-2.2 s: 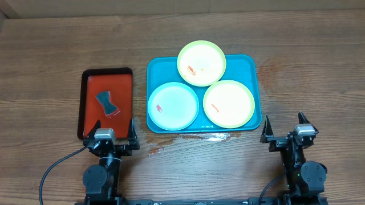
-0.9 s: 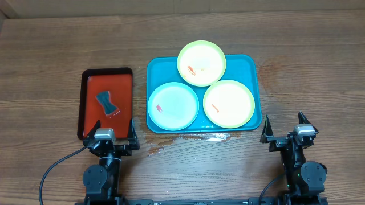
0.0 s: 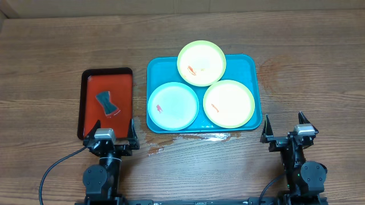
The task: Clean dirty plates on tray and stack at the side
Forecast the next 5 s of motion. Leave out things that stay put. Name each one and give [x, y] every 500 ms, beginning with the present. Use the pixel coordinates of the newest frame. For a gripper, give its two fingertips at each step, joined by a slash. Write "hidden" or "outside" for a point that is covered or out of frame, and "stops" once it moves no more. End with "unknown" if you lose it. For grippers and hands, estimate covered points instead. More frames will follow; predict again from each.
robot's left gripper: [101, 121]/[130, 120] [111, 112]/[137, 117] [110, 107]/[142, 117] [119, 77]/[148, 85] [89, 98]/[119, 88] [92, 102]/[114, 85] [93, 100]/[113, 83] [94, 103]/[111, 87] [102, 99]/[108, 93] [107, 105]/[112, 101] [104, 114]/[125, 100]

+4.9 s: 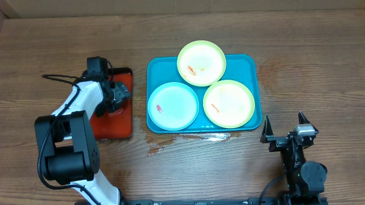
pink and green sponge: [111, 104] [109, 105] [108, 99] [106, 92] [104, 85] [111, 97] [107, 89] [127, 76] [180, 105] [172, 102] [175, 103]
robot's left gripper: [104, 111]/[124, 97] [115, 110]/[115, 110] [101, 108]/[119, 95] [109, 107]/[110, 106] [103, 82]/[103, 82] [101, 101]/[101, 101] [104, 103]/[104, 103] [129, 70]/[130, 70] [181, 105]/[186, 104] [149, 71]/[173, 65] [165, 101]/[165, 101]

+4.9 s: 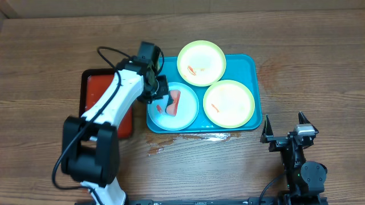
pink and green sponge: [173, 102] [181, 104] [178, 103] [178, 103] [178, 103] [178, 103] [179, 103] [183, 105] [186, 105] stops
robot's left gripper: [160, 95]/[161, 95] [178, 100]/[178, 100] [167, 103]/[170, 102] [174, 105]/[175, 105] [185, 103]/[185, 103] [181, 102]/[181, 102] [164, 98]/[164, 97] [176, 101]/[176, 101] [187, 104]/[187, 104] [167, 79]/[182, 76] [159, 86]/[185, 81]

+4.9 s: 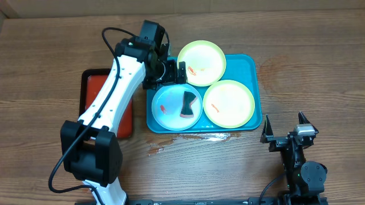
yellow-green plate: [229, 104] [229, 104] [229, 104] [229, 104] [229, 104] [229, 104] [229, 104] [229, 104] [234, 105] stops
robot's right gripper: [266, 116]/[299, 114] [266, 114]/[301, 105] [259, 101]/[290, 88] [204, 91]/[214, 80] [194, 77]/[211, 75] [195, 81]/[207, 81] [193, 87]/[205, 87] [190, 87]/[203, 88] [193, 91]/[207, 94] [198, 99]/[209, 101] [196, 106]/[205, 107]

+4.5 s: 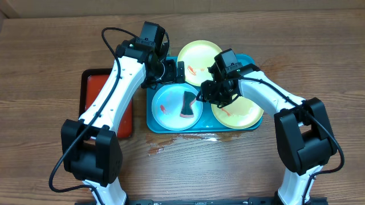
pink and green sponge: [188, 105] [188, 105] [188, 105] [187, 104] [186, 103] [186, 103] [186, 103] [185, 104] [176, 102] [164, 99] [169, 104]
robot's left gripper: [158, 82]/[184, 78] [157, 82]/[184, 78] [159, 84]/[181, 80] [169, 92]/[185, 90] [173, 96]/[186, 96] [180, 100]/[190, 100] [182, 101]/[188, 101] [183, 101]/[190, 102] [182, 104]/[182, 104] [157, 96]/[157, 96] [170, 101]/[170, 101]
robot's right gripper: [198, 99]/[209, 101] [196, 106]/[205, 107] [199, 108]/[205, 109] [200, 106]/[200, 106] [197, 104]/[199, 104] stops

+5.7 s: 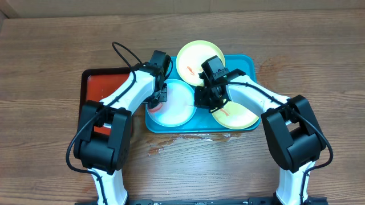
pink and green sponge: [156, 103] [158, 102] [160, 102] [143, 80] [127, 80] [124, 80] stops
light blue plate: [172, 103] [172, 103] [173, 102] [175, 104] [179, 92] [178, 88] [177, 86] [177, 84] [182, 80] [186, 75] [189, 73]
robot's left gripper: [149, 99]/[150, 99] [163, 86]/[163, 86] [164, 97]/[165, 97] [139, 74]/[139, 74] [123, 74]/[123, 74] [119, 75]/[119, 75] stops
robot's right gripper: [196, 105]/[199, 106] [197, 105]/[200, 106] [197, 105]/[199, 105] [200, 105]/[200, 105] [204, 86]/[204, 86] [193, 58]/[193, 58] [191, 59]/[191, 59] [191, 60]/[191, 60] [194, 59]/[194, 59] [194, 62]/[194, 61] [245, 58]/[245, 58]

